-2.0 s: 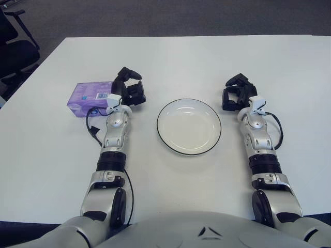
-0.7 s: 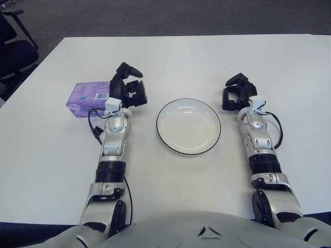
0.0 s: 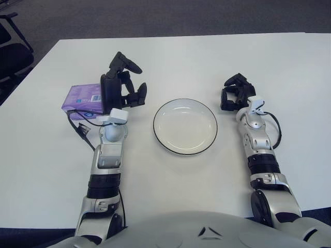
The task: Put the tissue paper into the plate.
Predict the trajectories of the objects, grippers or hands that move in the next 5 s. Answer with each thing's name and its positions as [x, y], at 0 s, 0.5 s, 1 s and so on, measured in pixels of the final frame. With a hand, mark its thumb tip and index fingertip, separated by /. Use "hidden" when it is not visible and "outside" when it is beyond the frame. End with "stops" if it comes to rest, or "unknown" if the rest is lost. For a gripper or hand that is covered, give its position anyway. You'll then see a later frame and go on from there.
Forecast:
purple tissue pack: [88, 101] [85, 102] [87, 100] [94, 99] [94, 99] [94, 99] [94, 99] [94, 97] [94, 96] [94, 94] [95, 91]
left robot hand: [145, 83]/[142, 72] [145, 87]/[139, 73] [129, 96]/[122, 82] [113, 99]/[104, 80] [106, 102]/[94, 68] [104, 107]/[95, 62] [108, 110]/[104, 63] [110, 109]/[109, 65] [109, 108]/[110, 65] stops
right robot hand: [223, 89]/[224, 85] [222, 89]/[223, 85] [224, 89]/[225, 85] [228, 90]/[229, 86] stops

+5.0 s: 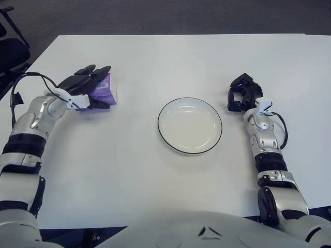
purple tissue pack: [95, 91] [95, 89] [94, 90] [94, 91] [102, 87] [115, 80] [127, 73] [155, 66] [181, 69] [194, 80] [199, 97]
left robot hand: [109, 106]/[110, 67] [110, 104]/[112, 67] [108, 103]/[113, 73] [107, 103]/[113, 76] [114, 99]/[120, 72] [126, 94]/[133, 66] [139, 88]/[145, 59] [162, 86]/[172, 53] [182, 90]/[200, 56] [192, 101]/[216, 69] [193, 116]/[224, 89]

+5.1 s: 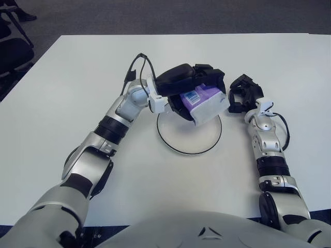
purple tissue pack: [200, 100] [197, 108] [194, 116] [191, 121] [190, 123] stops
left robot hand: [193, 119]/[226, 94] [191, 127]/[222, 101] [188, 134]/[218, 109] [187, 139]/[217, 116] [186, 140]/[220, 119] [187, 140]/[223, 115] [188, 139]/[225, 110] [187, 136]/[225, 101] [185, 130]/[222, 84] [182, 119]/[216, 67] [167, 103]/[193, 52]

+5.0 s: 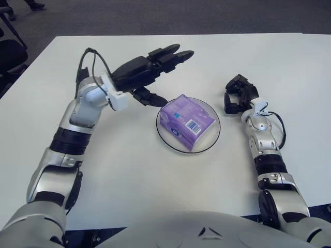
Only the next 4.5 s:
left robot hand: [167, 103]/[193, 52] [153, 89]/[169, 60] [130, 74]/[145, 57] [125, 74]/[135, 66] [122, 75]/[128, 71] [122, 76]/[127, 73] [123, 78]/[126, 74] [123, 79]/[126, 75] stops

